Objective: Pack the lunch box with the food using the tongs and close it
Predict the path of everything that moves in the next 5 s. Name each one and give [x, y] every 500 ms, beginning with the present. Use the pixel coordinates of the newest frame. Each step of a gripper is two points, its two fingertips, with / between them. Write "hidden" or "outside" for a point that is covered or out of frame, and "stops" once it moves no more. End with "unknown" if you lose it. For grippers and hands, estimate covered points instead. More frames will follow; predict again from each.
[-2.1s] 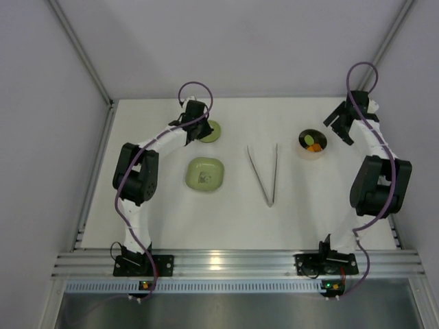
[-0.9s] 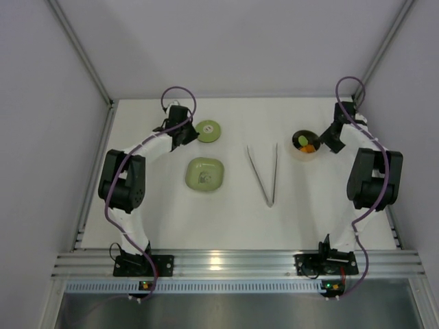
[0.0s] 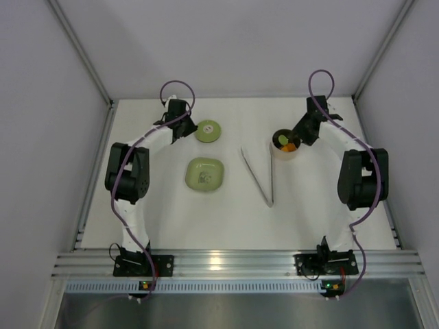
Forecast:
round green lid: [208, 131] [208, 131] [208, 131] [209, 130] [209, 130] [211, 130] [212, 130] [214, 130] [220, 135] [228, 131] [261, 122]
robot's left gripper: [193, 130]/[195, 128] [192, 134]/[196, 131] [192, 135]/[196, 133] [195, 133]/[195, 133] [195, 134]/[196, 133] [196, 134]/[199, 132] [198, 135]/[202, 132] [201, 134]/[201, 133] [205, 137]/[205, 137] [209, 132]/[209, 132] [245, 121]/[246, 121]
robot's right gripper: [294, 136]/[301, 141] [292, 132]/[300, 138] [294, 123]/[302, 130] [296, 121]/[304, 127] [298, 118]/[306, 125] [299, 117]/[308, 124] [299, 120]/[308, 126] [300, 120]/[309, 126] [304, 118]/[313, 124] [305, 117]/[315, 124] [309, 121]/[319, 127]

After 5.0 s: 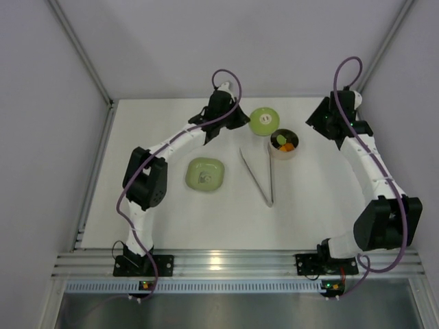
round green lid: [264, 121] [285, 133] [287, 134] [286, 136] [285, 138] stops
robot's left gripper: [247, 120]/[248, 120] [270, 130]/[270, 130] [271, 132]/[272, 132] [269, 134]/[270, 134] [269, 135]/[270, 135] [269, 137]/[270, 137] stops
robot's right gripper: [309, 121]/[319, 128] [314, 125]/[324, 132] [315, 129]/[325, 136] [315, 131]/[326, 138] [314, 132]/[324, 139] [308, 133]/[319, 139] [301, 136]/[311, 140] [293, 141]/[303, 144] stops

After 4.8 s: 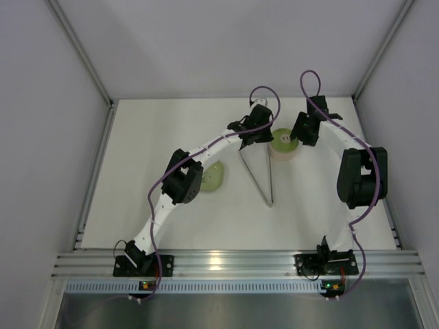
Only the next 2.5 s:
robot's left gripper: [267, 139]/[270, 138] [267, 139]/[270, 139] [265, 139]/[271, 139] [263, 139]/[270, 139] [259, 135]/[270, 136] [228, 118]/[253, 120]
robot's right gripper: [292, 140]/[302, 144] [290, 139]/[299, 144] [291, 141]/[301, 146] [296, 131]/[307, 136] [302, 116]/[317, 122] [300, 124]/[323, 131]

